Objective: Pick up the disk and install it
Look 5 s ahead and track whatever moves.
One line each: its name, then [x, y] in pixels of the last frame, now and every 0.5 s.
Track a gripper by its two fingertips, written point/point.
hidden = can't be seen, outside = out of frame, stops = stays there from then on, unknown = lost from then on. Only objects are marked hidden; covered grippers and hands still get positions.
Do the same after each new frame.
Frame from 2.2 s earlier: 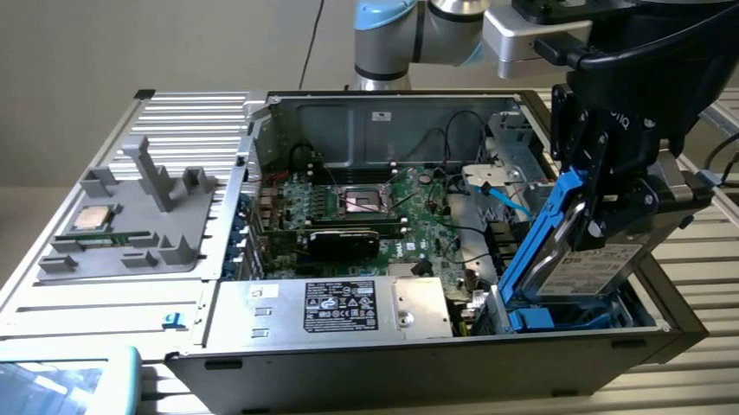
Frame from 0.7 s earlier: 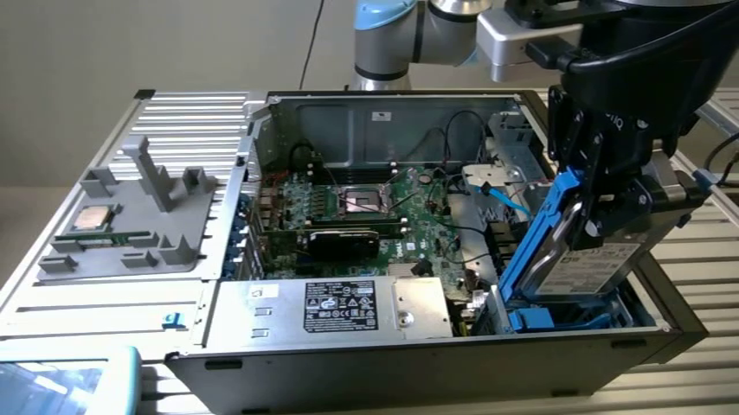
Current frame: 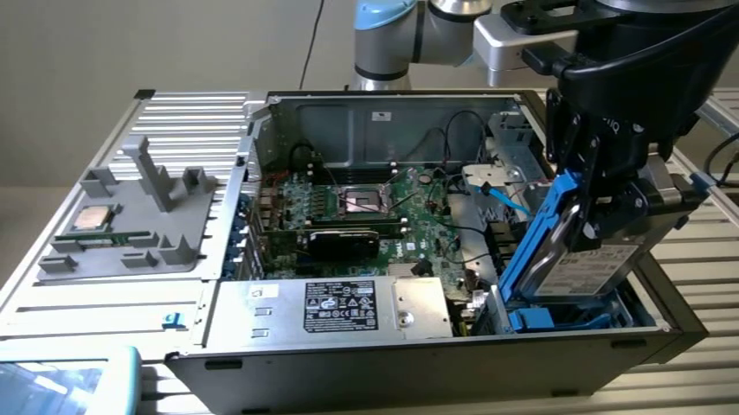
hard drive in blue caddy: [587, 247] [587, 249] [586, 250] [586, 252] [573, 273] [559, 297] [548, 312] [544, 318] stops

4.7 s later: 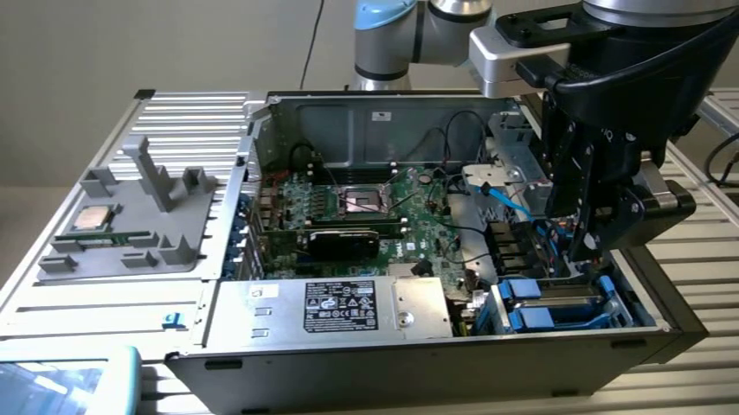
gripper: [561, 215]/[584, 253] [562, 214]/[585, 252] [575, 212]/[599, 250] [594, 209]/[620, 246] [605, 205]/[631, 241] [607, 200]/[633, 234] [604, 202]/[629, 235] [604, 202]/[629, 235] [602, 203]/[626, 236] [593, 208]/[616, 241] [589, 211]/[610, 243]

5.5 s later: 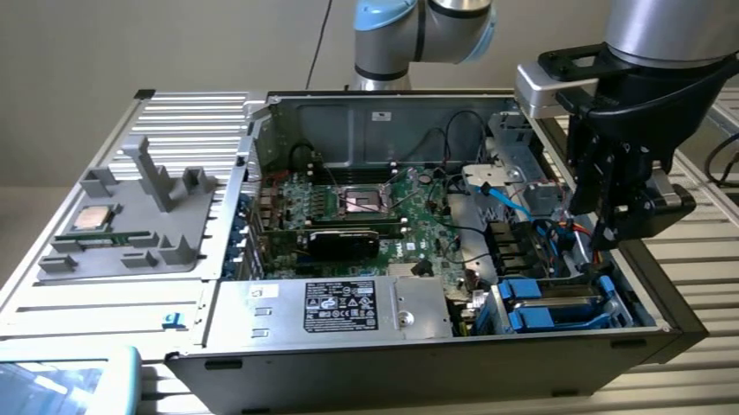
gripper: [583, 211]/[603, 243] [582, 213]/[601, 245] [583, 213]/[600, 245] [580, 213]/[596, 245] [574, 213]/[588, 245] [572, 212]/[585, 244] [571, 213]/[582, 245] [570, 213]/[579, 245] [569, 214]/[577, 246] stops

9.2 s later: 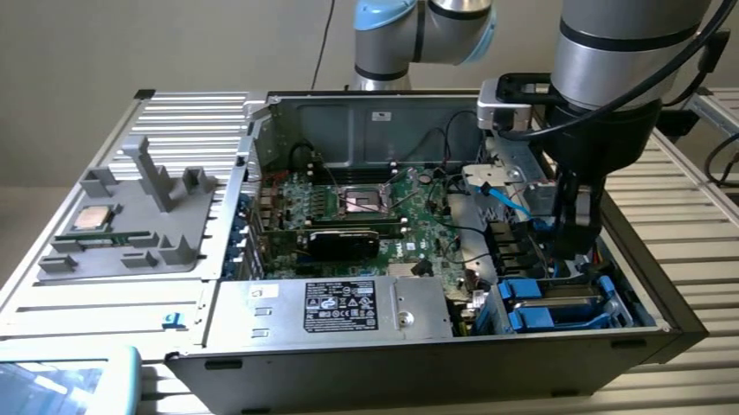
gripper: [563, 215]/[563, 252] [563, 220]/[562, 249] [563, 225]/[562, 245] [565, 223]/[564, 243] [565, 224]/[565, 244] [565, 228]/[565, 248] [568, 233]/[568, 253] [564, 236]/[564, 256] [564, 236]/[563, 256] [564, 232]/[564, 259] [572, 219]/[572, 250]

